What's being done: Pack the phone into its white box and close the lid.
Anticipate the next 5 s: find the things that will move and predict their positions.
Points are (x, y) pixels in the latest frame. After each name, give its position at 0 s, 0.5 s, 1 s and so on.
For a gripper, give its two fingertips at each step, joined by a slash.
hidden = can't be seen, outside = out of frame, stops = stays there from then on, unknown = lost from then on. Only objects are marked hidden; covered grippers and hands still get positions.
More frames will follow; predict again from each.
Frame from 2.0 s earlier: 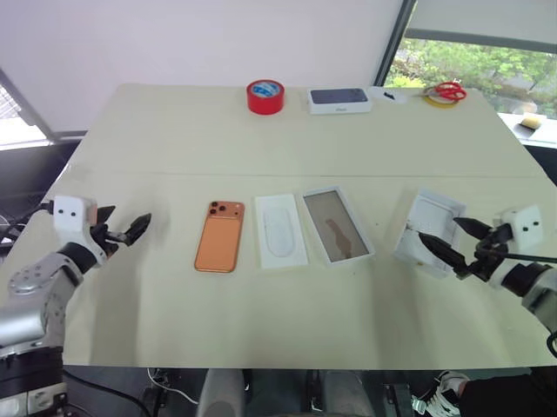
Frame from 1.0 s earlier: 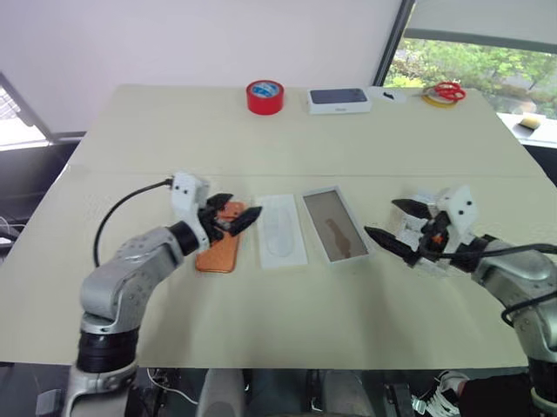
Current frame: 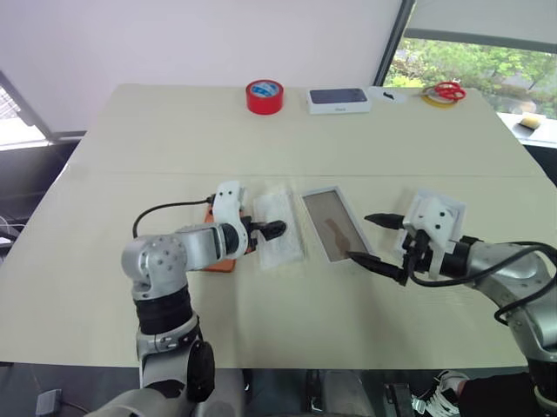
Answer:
white insert tray: (278, 229) (272, 221) (265, 215) (262, 200) (252, 188) (273, 195) (298, 217) (304, 224) (304, 224) (303, 220) (299, 218)
white box base with brown interior: (337, 225) (338, 225) (339, 226) (327, 231) (308, 240) (305, 225) (304, 224) (304, 224) (304, 224) (303, 221) (299, 218)
left gripper: (286, 226)/(278, 229) (269, 218)/(265, 223) (249, 209)/(247, 217) (245, 196)/(243, 200) (232, 185)/(231, 189) (254, 191)/(252, 195) (280, 210)/(278, 215) (298, 202)/(295, 208) (254, 216)/(227, 205) (252, 252)/(229, 228) (245, 252)/(222, 229)
right gripper: (346, 253)/(364, 217) (342, 259)/(358, 223) (337, 267)/(352, 229) (328, 283)/(334, 255) (307, 283)/(310, 276) (297, 265)/(300, 235) (339, 251)/(346, 225) (335, 242)/(345, 217) (308, 214)/(305, 208) (304, 216)/(302, 211) (294, 218)/(292, 213)

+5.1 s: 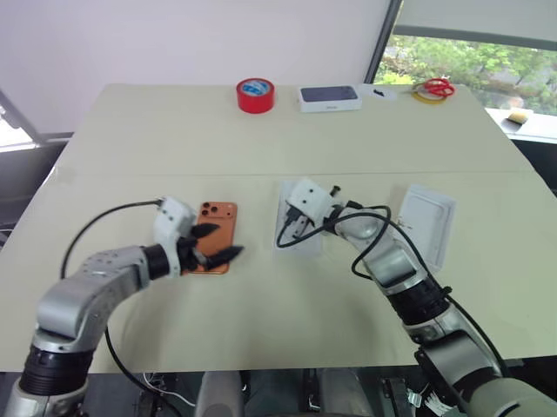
orange phone: (213, 237) (217, 237) (222, 236) (226, 235) (224, 235) (226, 234) (244, 213) (281, 205) (309, 215) stops
white box lid with phone picture: (421, 228) (421, 228) (423, 230) (424, 230) (422, 229) (424, 230) (430, 233) stops
left gripper: (244, 248)/(219, 226) (229, 232)/(208, 226) (235, 234)/(223, 237) (246, 236)/(237, 243) (239, 230)/(234, 237) (228, 228)/(223, 233) (239, 210)/(236, 214) (276, 201)/(273, 206) (299, 209)/(296, 213) (272, 207)/(269, 212) (275, 222)/(272, 225)
right gripper: (291, 219)/(289, 214) (269, 219)/(267, 213) (256, 235)/(256, 230) (247, 245)/(247, 240) (247, 247)/(247, 241) (262, 241)/(263, 237) (307, 221)/(309, 218) (347, 217)/(349, 214) (365, 216)/(367, 213) (359, 220)/(360, 217) (344, 224)/(346, 220)

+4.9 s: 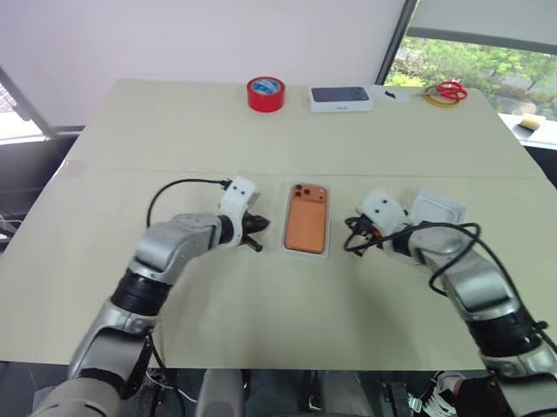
orange phone: (306, 218) (317, 221) (379, 255) (381, 262) stops
white box base with brown interior: (306, 220) (317, 222) (380, 256) (382, 264) stops
white box lid with phone picture: (430, 233) (438, 235) (453, 238) (453, 237) (456, 239) (454, 235) (430, 223) (343, 206) (350, 224) (357, 242) (362, 253)
left gripper: (270, 222)/(267, 225) (294, 222)/(292, 226) (353, 258)/(351, 261) (339, 254)/(336, 256) (314, 239)/(311, 242) (316, 250)/(313, 252) (311, 243)/(308, 246) (295, 215)/(293, 218) (322, 230)/(320, 232) (350, 245)/(348, 247) (344, 245)/(342, 248)
right gripper: (345, 222)/(346, 219) (340, 230)/(342, 226) (402, 262)/(403, 258) (410, 265)/(415, 258) (425, 224)/(435, 211) (416, 231)/(419, 233) (403, 220)/(405, 215) (335, 200)/(339, 203) (356, 208)/(360, 212) (376, 216)/(381, 221) (391, 227)/(394, 228)

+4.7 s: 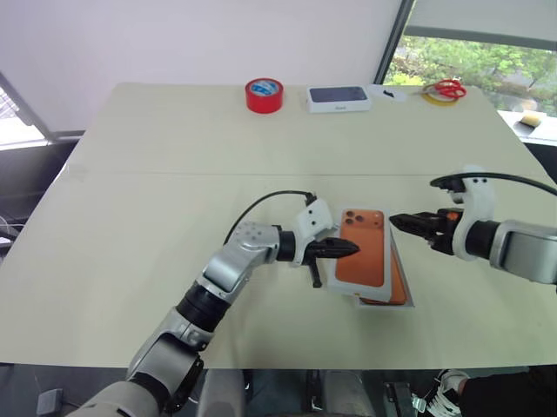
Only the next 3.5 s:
white box lid with phone picture: (361, 253) (362, 253) (372, 255) (383, 259) (385, 262) stops
left gripper: (359, 248)/(357, 251) (334, 244)/(331, 247) (335, 248)/(332, 251) (349, 257)/(347, 259) (353, 250)/(350, 253) (329, 229)/(326, 232) (271, 212)/(268, 215) (213, 195)/(211, 198)
right gripper: (389, 218)/(393, 222) (392, 233)/(394, 232) (397, 245)/(400, 242) (404, 255)/(406, 251) (414, 256)/(416, 252) (426, 247)/(428, 244) (428, 238)/(431, 235) (430, 229)/(433, 227)

